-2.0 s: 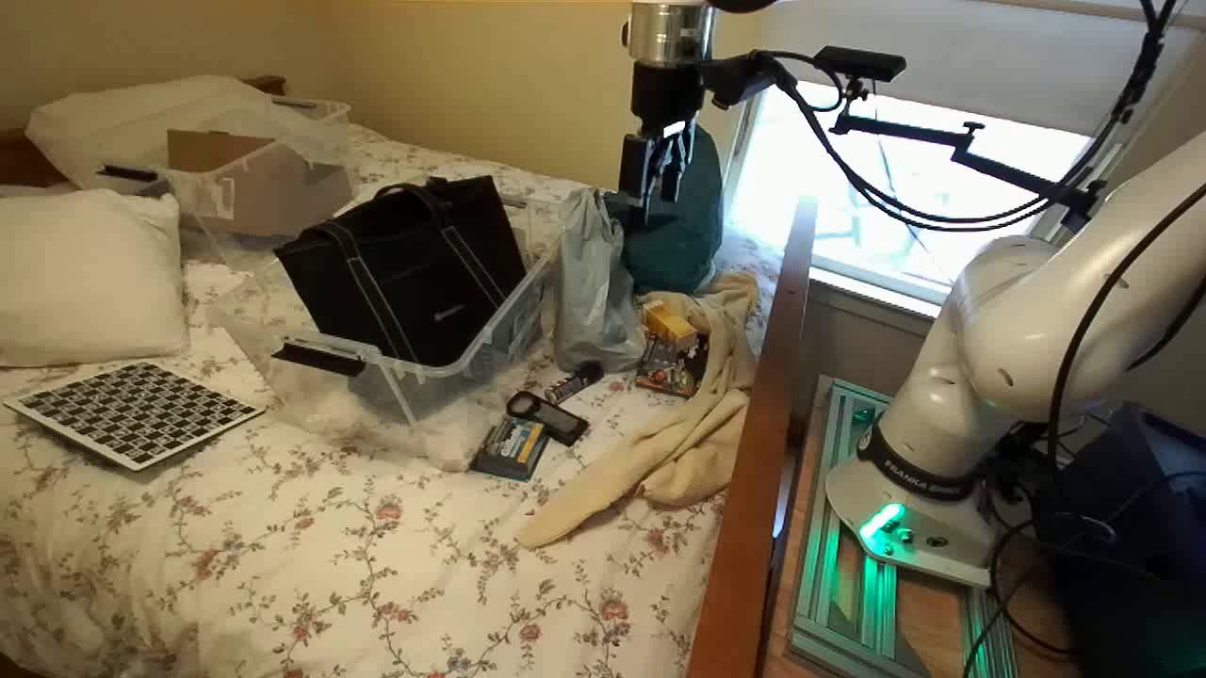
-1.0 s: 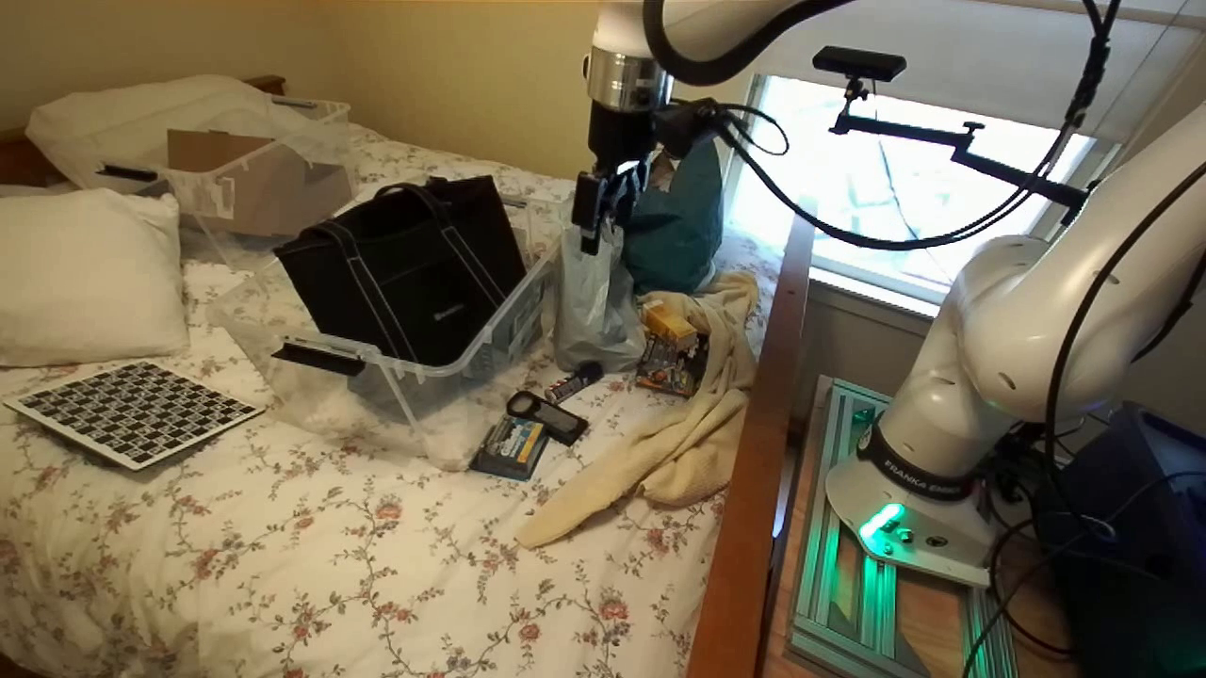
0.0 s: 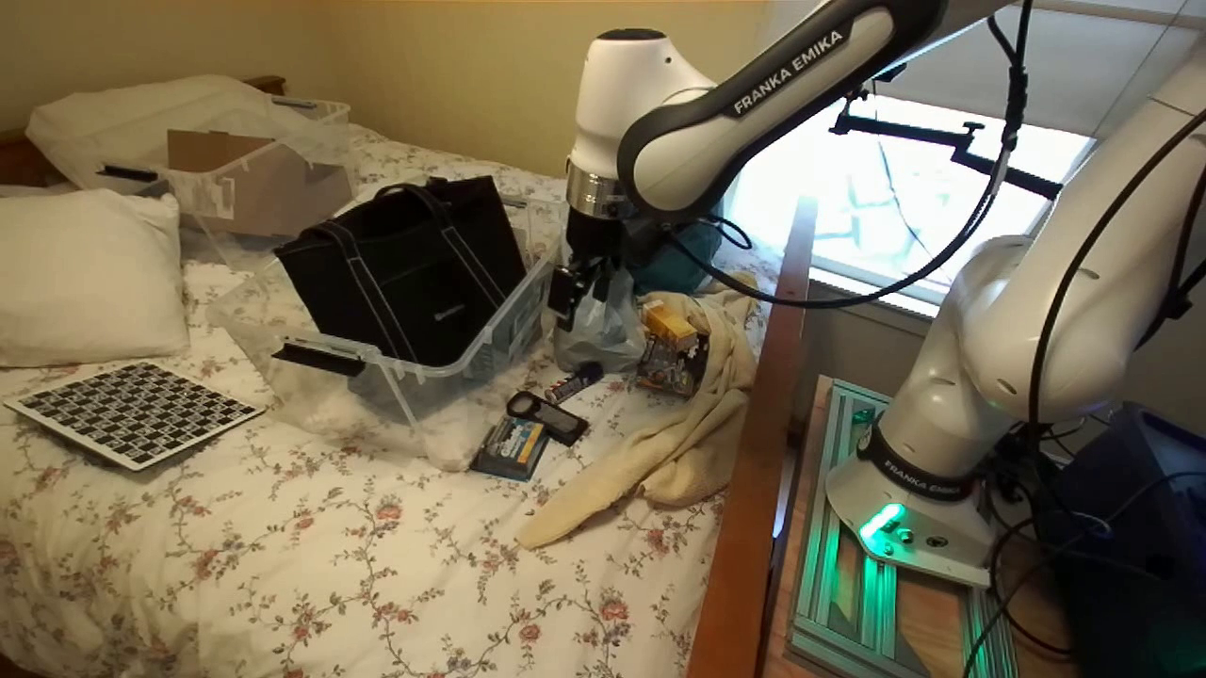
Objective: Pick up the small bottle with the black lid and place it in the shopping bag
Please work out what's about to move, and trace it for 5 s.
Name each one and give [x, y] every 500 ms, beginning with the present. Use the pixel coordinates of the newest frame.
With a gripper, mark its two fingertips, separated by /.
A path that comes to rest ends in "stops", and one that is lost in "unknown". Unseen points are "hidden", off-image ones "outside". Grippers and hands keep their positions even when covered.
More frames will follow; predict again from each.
gripper: [598, 299]/[565, 326] [613, 316]/[577, 339] [617, 361]/[573, 374] [609, 374]/[561, 374] [615, 382]/[567, 375] [609, 384]/[563, 374] [613, 383]/[568, 373] [599, 386]/[557, 374] [579, 395]/[557, 388] [577, 397]/[557, 391] [601, 396]/[581, 394]

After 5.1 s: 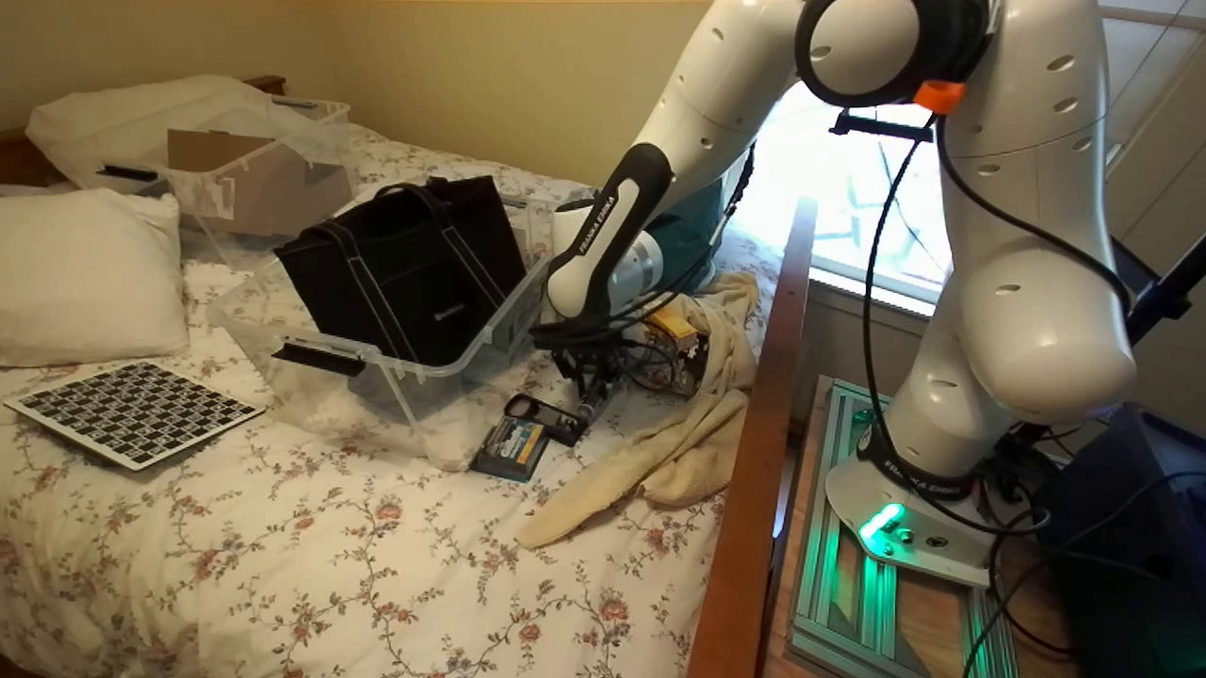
small bottle with black lid: [588, 394] [610, 370] [614, 335] [601, 296] [584, 268] [559, 252] [524, 240] [488, 228] [467, 230] [452, 239] [432, 241]
gripper: [605, 396]/[585, 394] [621, 379]/[599, 380] [628, 342]/[605, 342] [613, 288]/[590, 288] [591, 252]/[569, 258] [576, 245]/[556, 254] [549, 231]/[530, 242] [493, 208]/[475, 220] [440, 219]/[423, 232] [441, 221]/[424, 234] [426, 222]/[409, 235]

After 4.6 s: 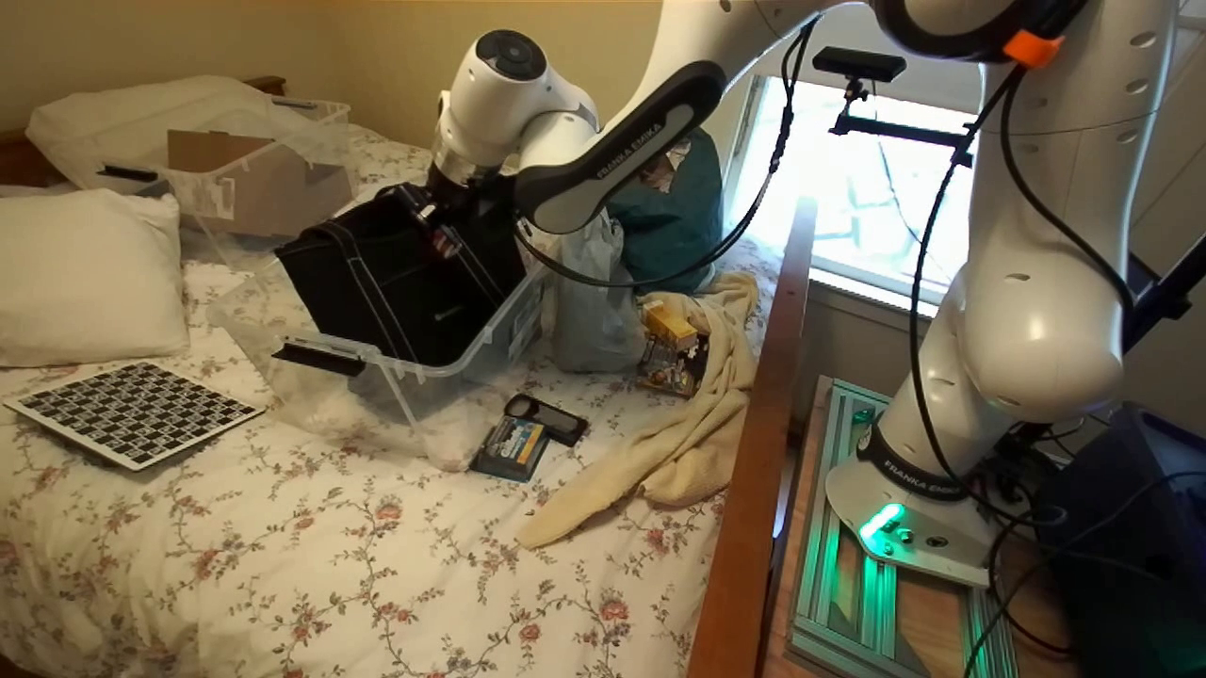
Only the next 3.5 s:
small bottle with black lid: [449, 241] [428, 241] [411, 241] hidden hidden hidden hidden hidden
gripper: [441, 223]/[424, 236] [422, 220]/[405, 233] [405, 224]/[387, 236] [400, 223]/[383, 234] [401, 228]/[384, 238] [407, 217]/[373, 238] [413, 217]/[374, 241] [445, 233]/[408, 259]

